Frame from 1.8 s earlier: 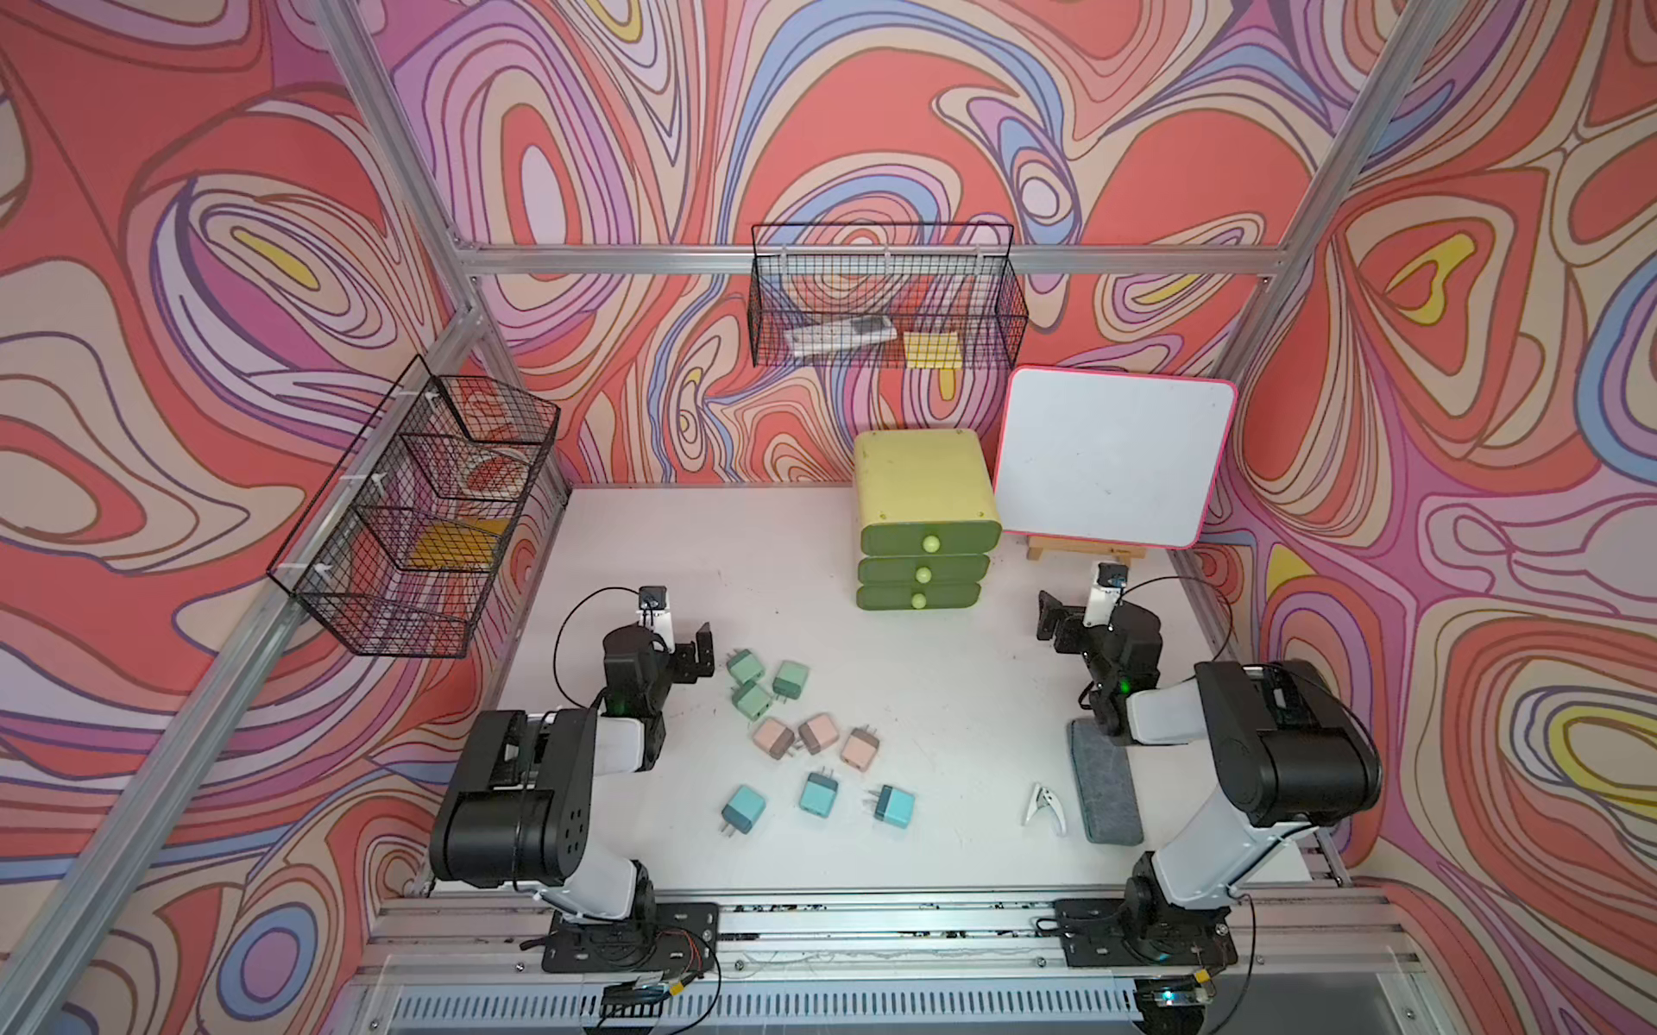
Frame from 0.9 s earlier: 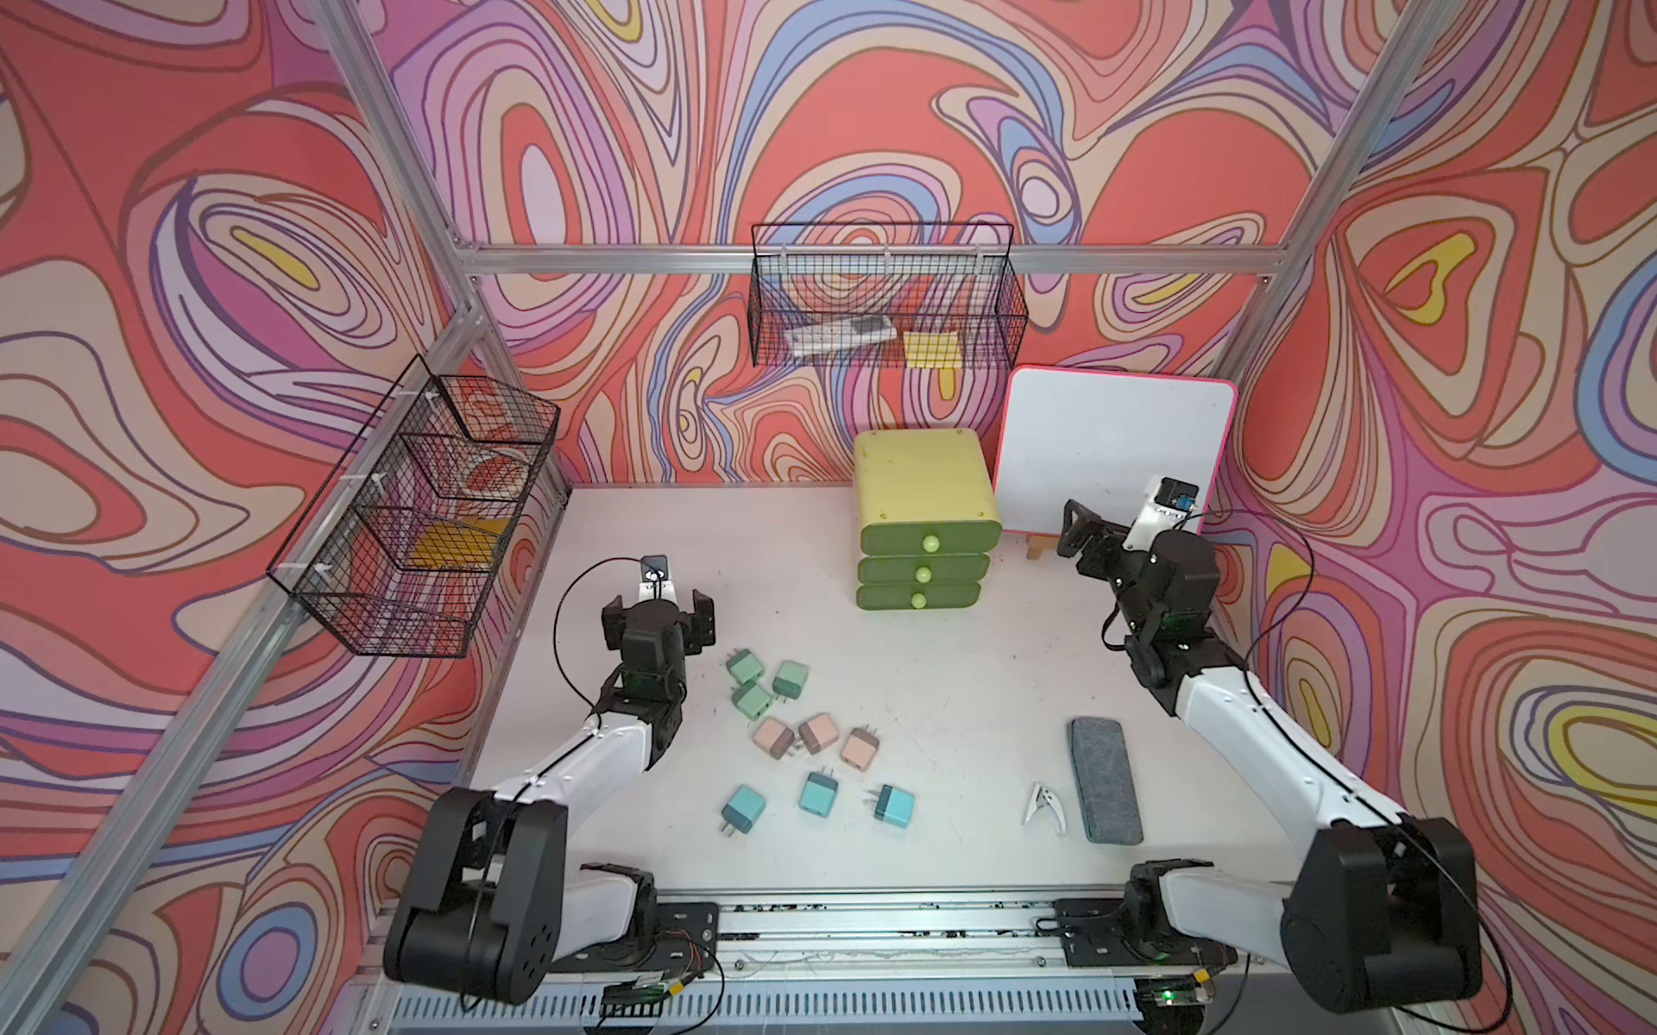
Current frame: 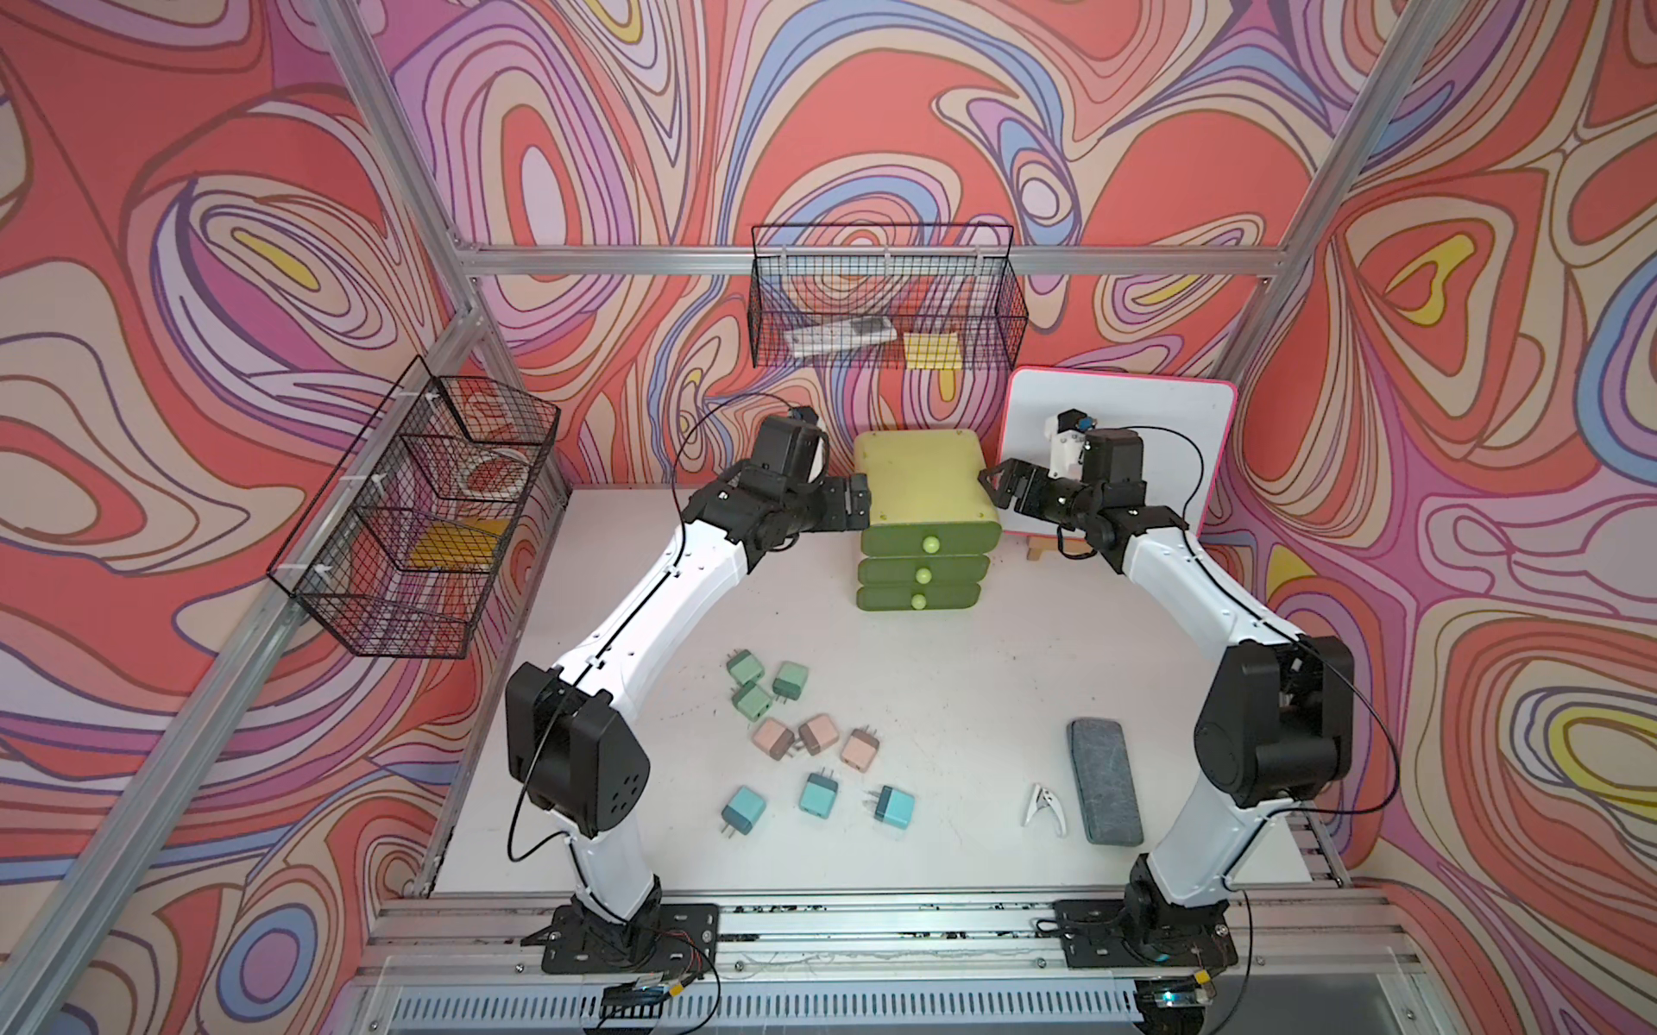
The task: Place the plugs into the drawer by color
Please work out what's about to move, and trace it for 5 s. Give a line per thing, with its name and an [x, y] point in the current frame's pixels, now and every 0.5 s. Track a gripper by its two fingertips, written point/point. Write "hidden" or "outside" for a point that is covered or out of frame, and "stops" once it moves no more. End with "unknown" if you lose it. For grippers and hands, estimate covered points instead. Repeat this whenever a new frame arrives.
yellow-green drawer cabinet: [924, 517] [924, 517] [905, 519] [885, 520] [882, 520] [877, 514] stops
dark green drawer: [927, 505] [927, 505] [907, 506] [888, 507] [885, 504] [883, 496] stops
left gripper: [867, 520]/[865, 481] [889, 508]/[880, 472] [888, 521]/[876, 485] [876, 534]/[863, 498] [850, 515]/[839, 478] [858, 509]/[845, 475] [855, 500]/[841, 466] [853, 493]/[837, 459] stops
right gripper: [984, 484]/[999, 466] [964, 482]/[984, 466] [928, 474]/[948, 458] [906, 471]/[926, 454] [968, 503]/[976, 478] [930, 519]/[935, 501] [915, 526]/[920, 512] [910, 527]/[915, 514] [908, 524]/[913, 512] [907, 524]/[913, 513] [924, 537]/[929, 527]

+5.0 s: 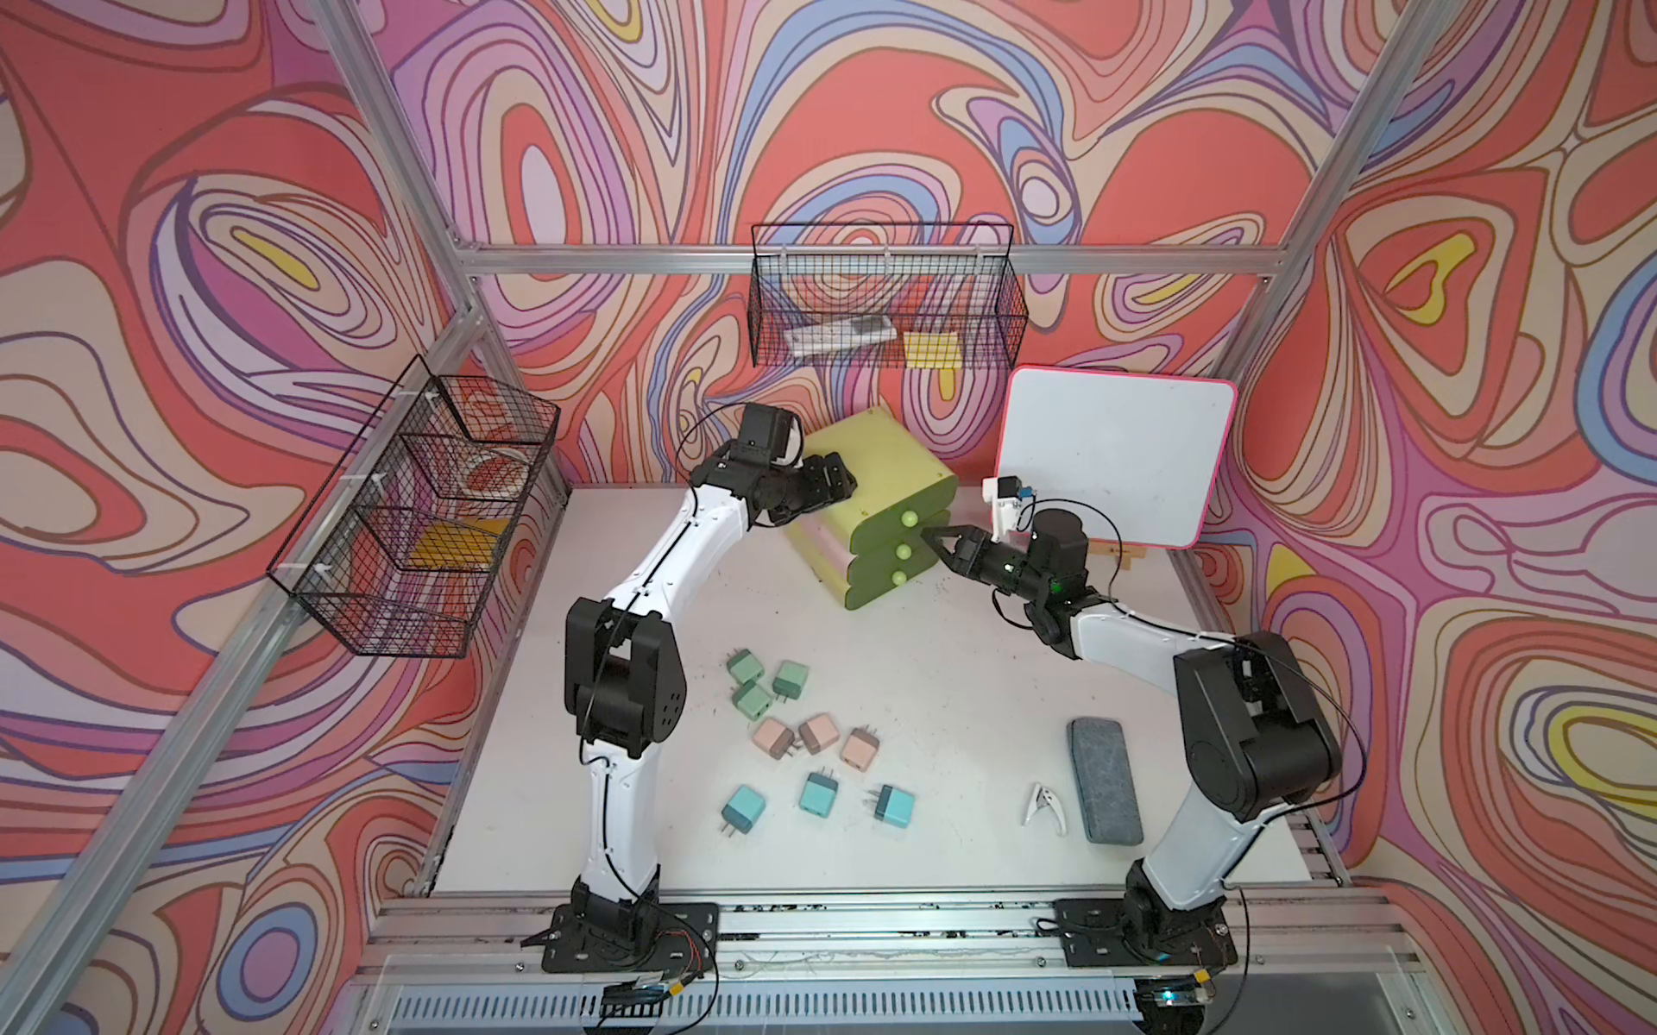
dark green drawer: [878, 489] [878, 489] [878, 489] [875, 487] [873, 486] [873, 486] [877, 491] [887, 502] [897, 514] [906, 525] [906, 525]
right gripper: [924, 538]/[929, 528] [915, 527]/[920, 516] [906, 520]/[911, 510] [904, 518]/[909, 507] [902, 516]/[907, 507] [901, 515]/[906, 507] [906, 523]/[911, 515] [915, 537]/[920, 529] [926, 553]/[931, 544] [937, 572]/[945, 559] [847, 659]/[861, 640]

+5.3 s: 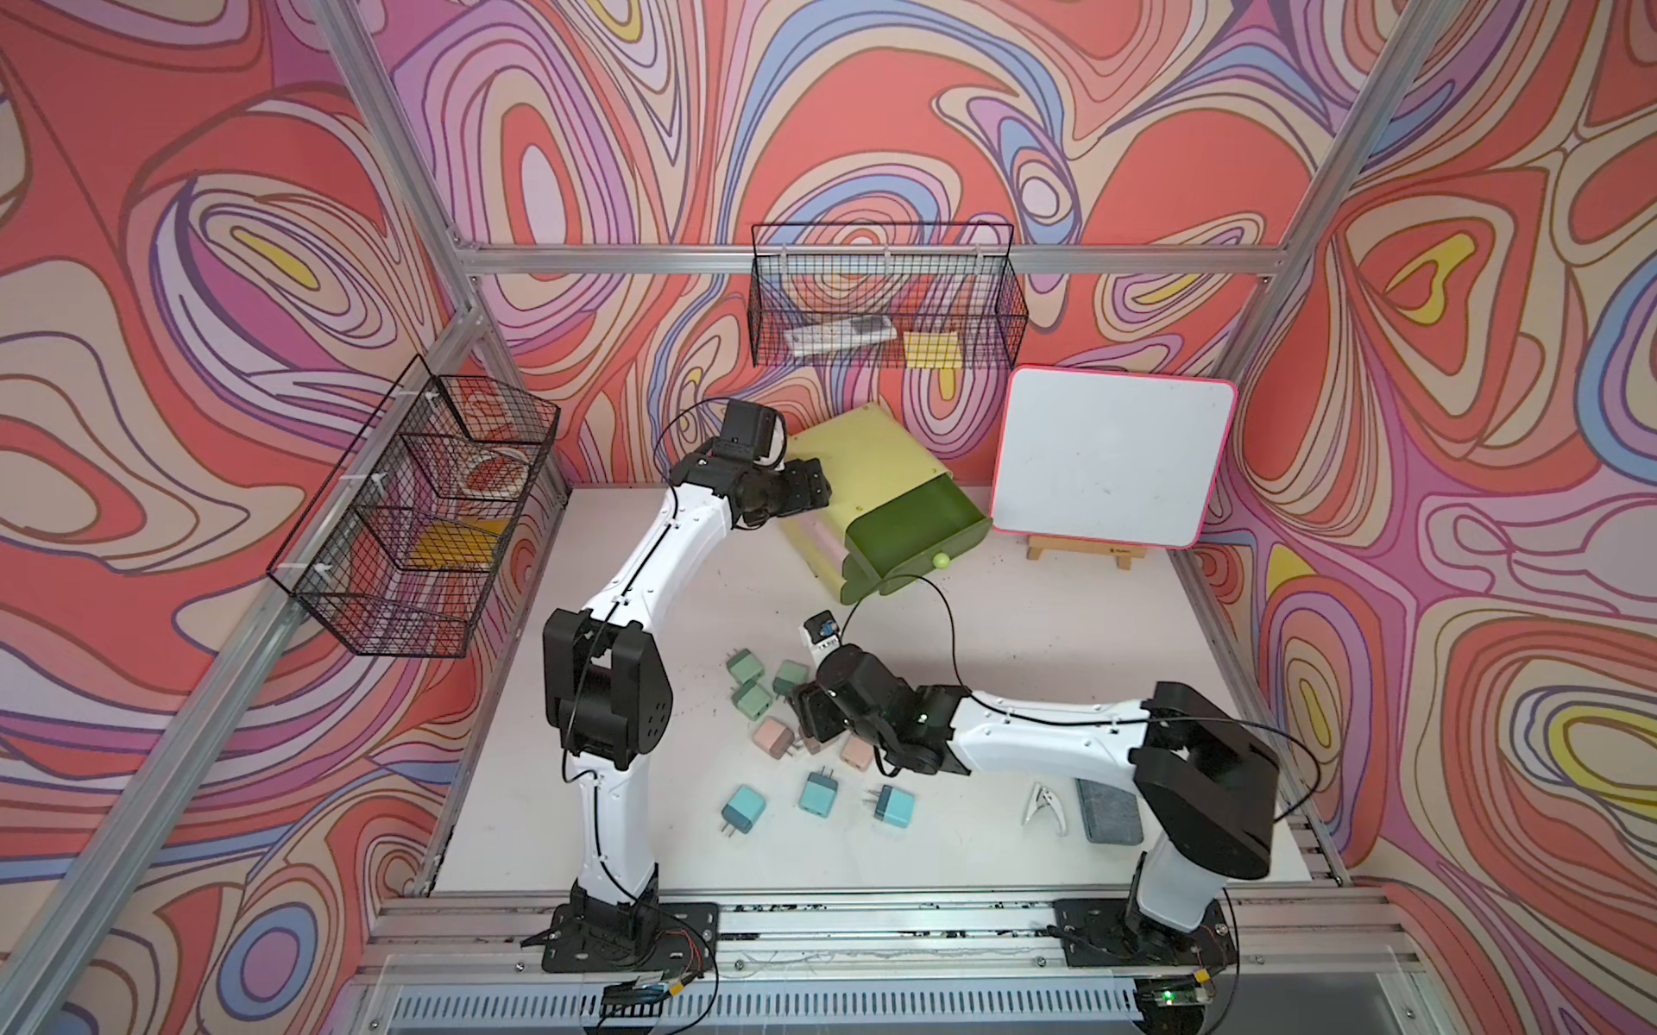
right gripper: [792, 712]/[810, 688] [766, 697]/[793, 672] [764, 699]/[795, 675] [780, 691]/[808, 676] [784, 687]/[813, 683] [794, 699]/[819, 693] [831, 643]/[855, 635] [873, 553]/[893, 540] stops

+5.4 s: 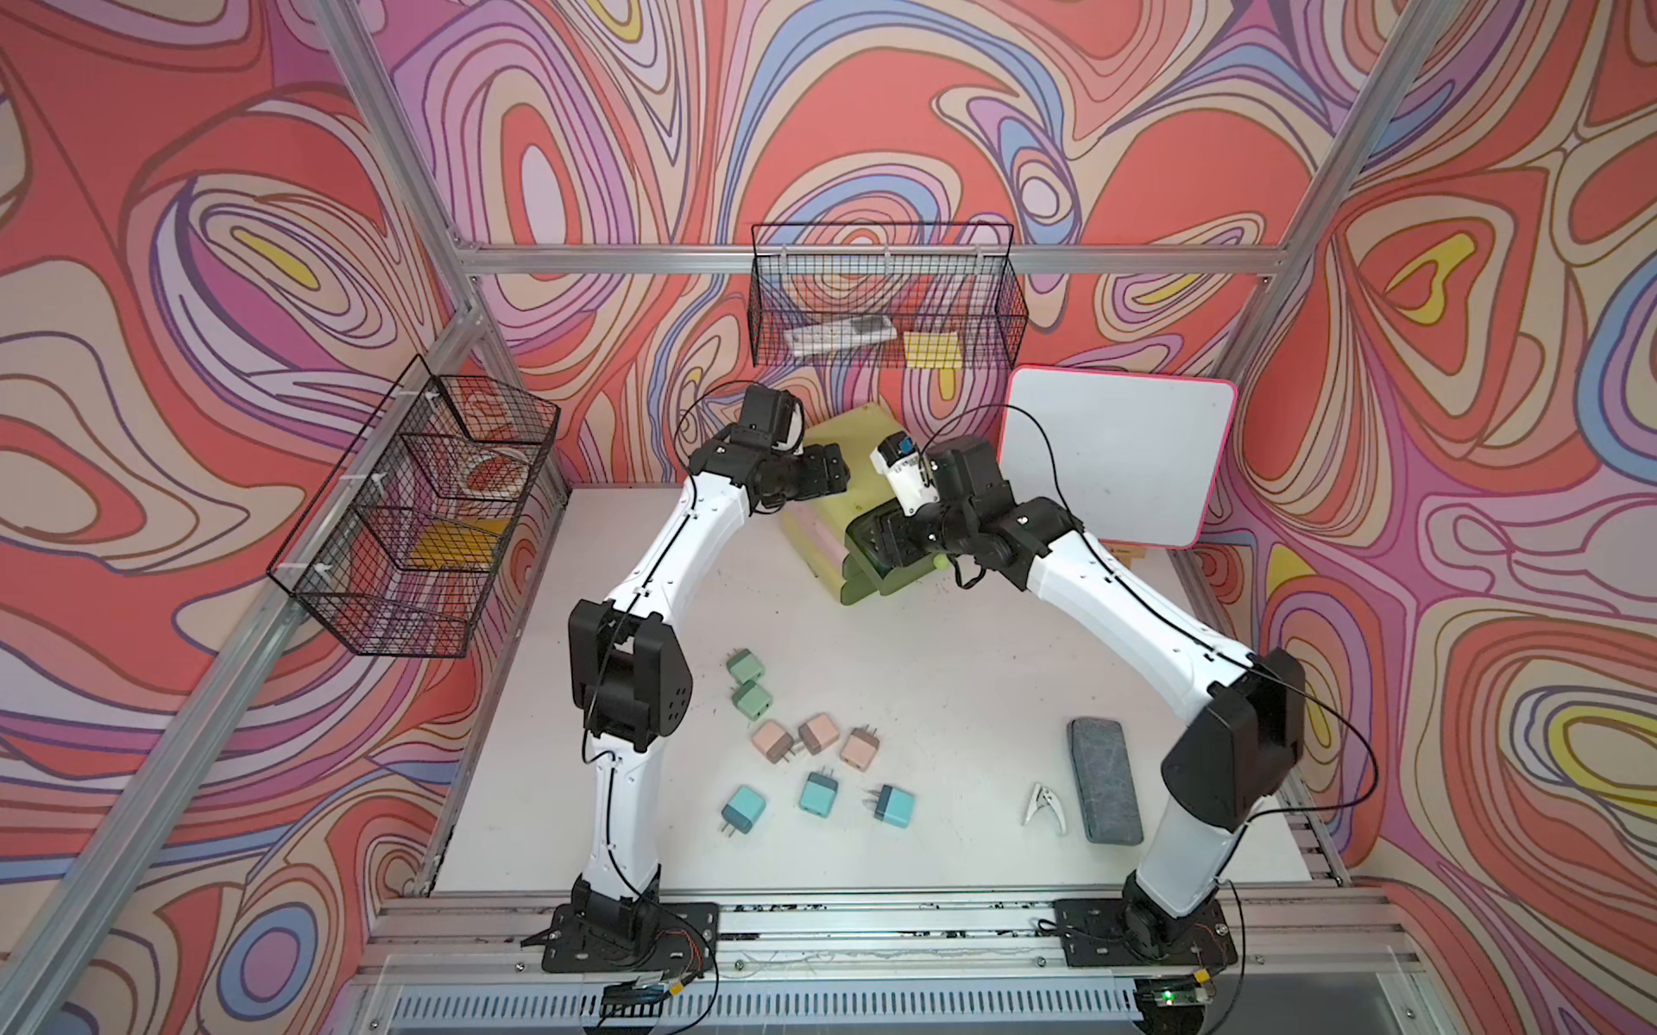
green plug: [746, 665] [746, 665] hidden hidden hidden hidden hidden hidden [813, 678] stops
right gripper: [860, 549]/[893, 536] [761, 683]/[787, 693] [733, 670]/[761, 681] [735, 675]/[761, 685] [742, 669]/[768, 681] [767, 676]/[795, 679] [792, 686]/[824, 678] [792, 688]/[829, 683] [790, 686]/[831, 675] [791, 684]/[831, 673] [807, 684]/[838, 673]

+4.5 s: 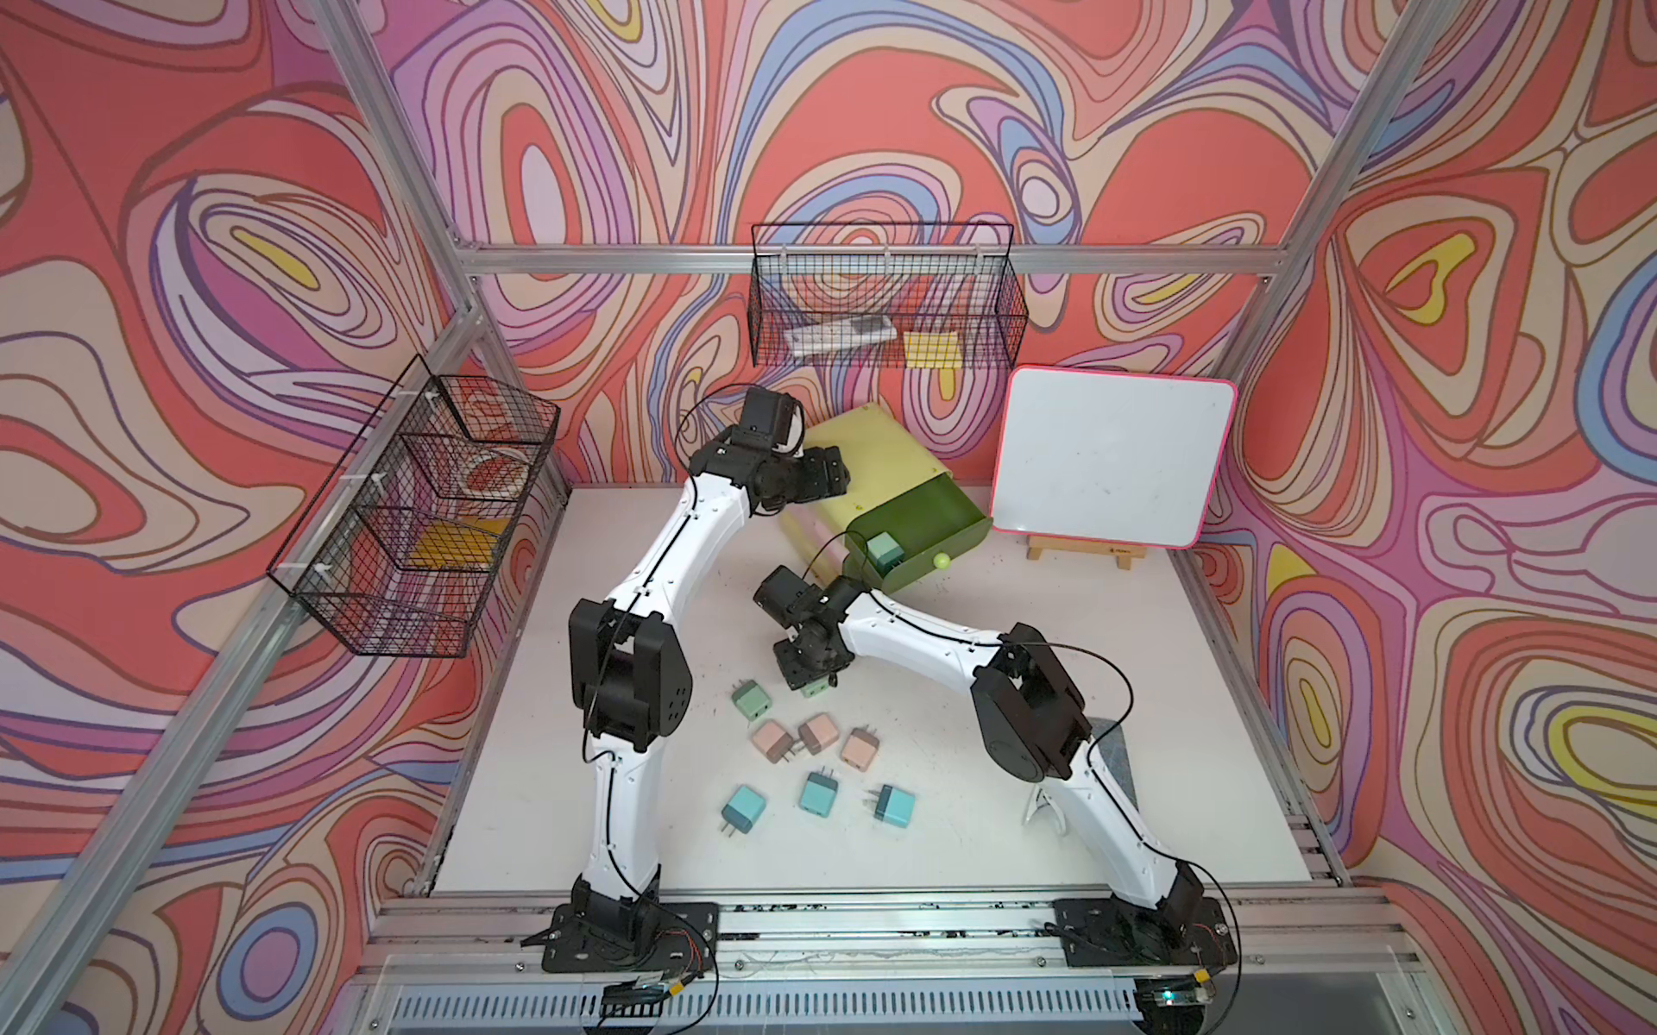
green plug: [813, 678] [821, 683] hidden hidden hidden hidden hidden [922, 541] stops
right gripper: [790, 683]/[831, 673] [805, 691]/[836, 678] [831, 590]/[857, 600] [904, 515]/[929, 510] [904, 525]/[929, 517] [909, 536]/[935, 528] [905, 530]/[935, 524] [856, 575]/[891, 579] [784, 663]/[817, 675] [763, 684]/[795, 685] [742, 705]/[773, 696]

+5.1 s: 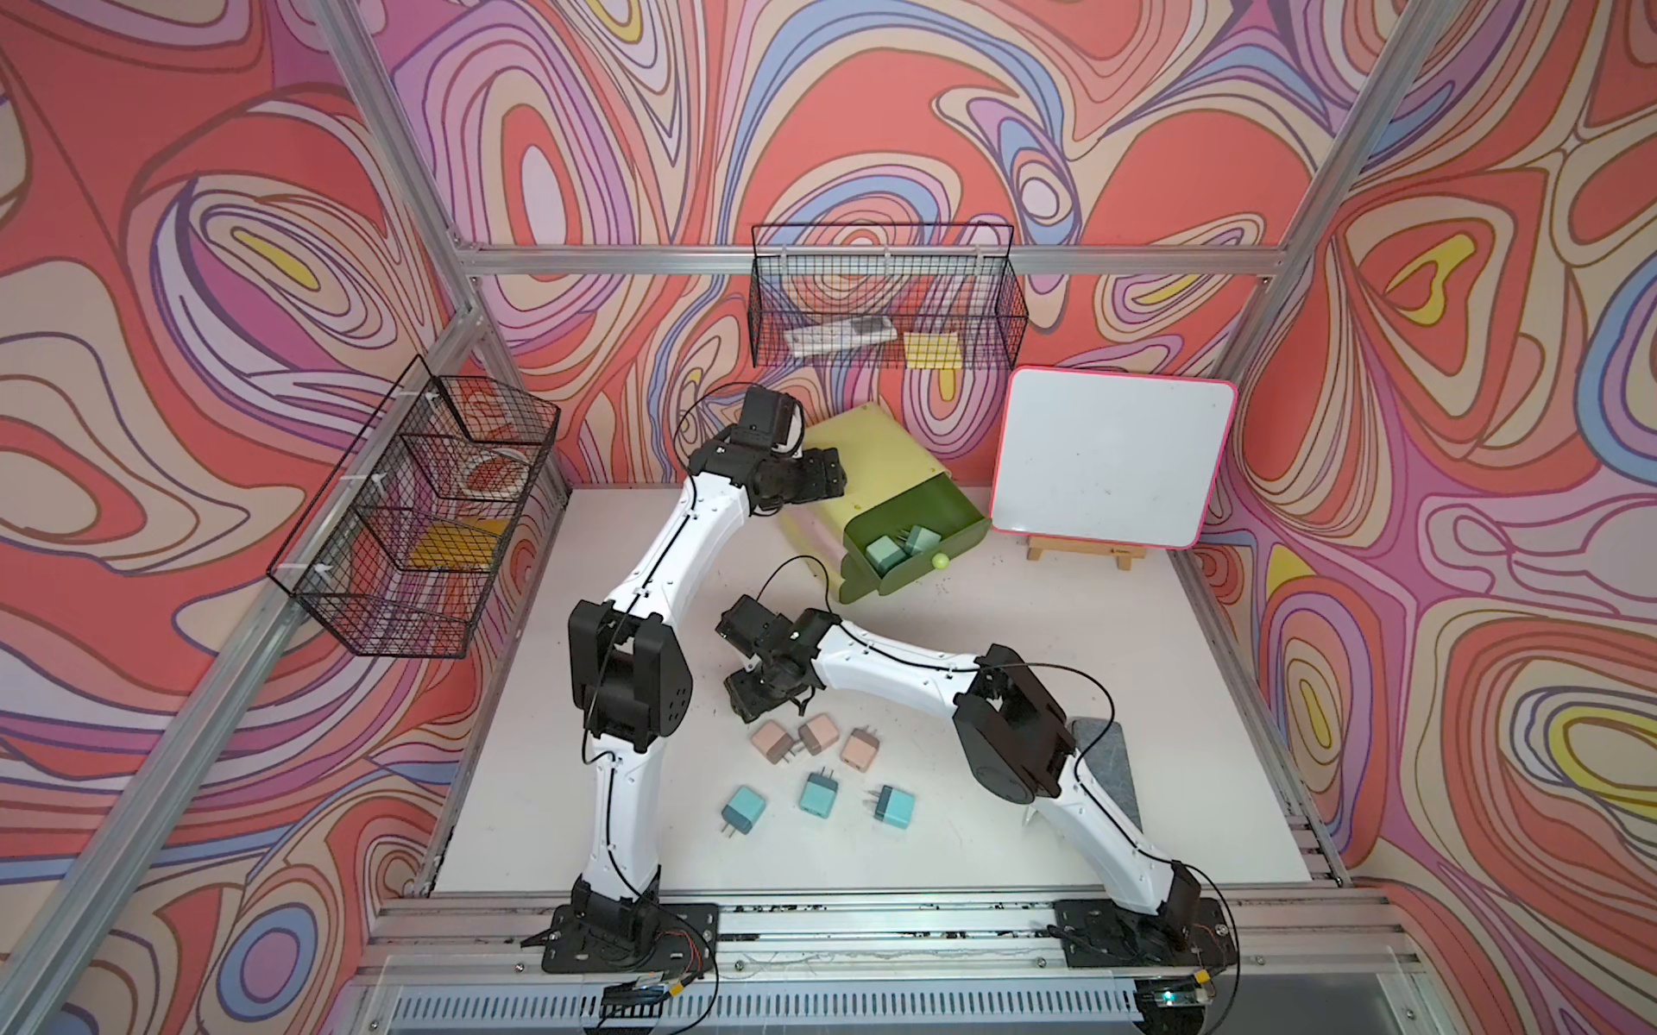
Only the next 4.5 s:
right gripper: [738, 709]/[769, 699] [738, 707]/[767, 697] [753, 706]/[782, 696] [814, 634]/[841, 641] [885, 562]/[911, 564] [929, 524]/[954, 516] [936, 522]/[962, 514] [934, 525]/[961, 517] [935, 525]/[966, 520] [942, 556]/[969, 552]

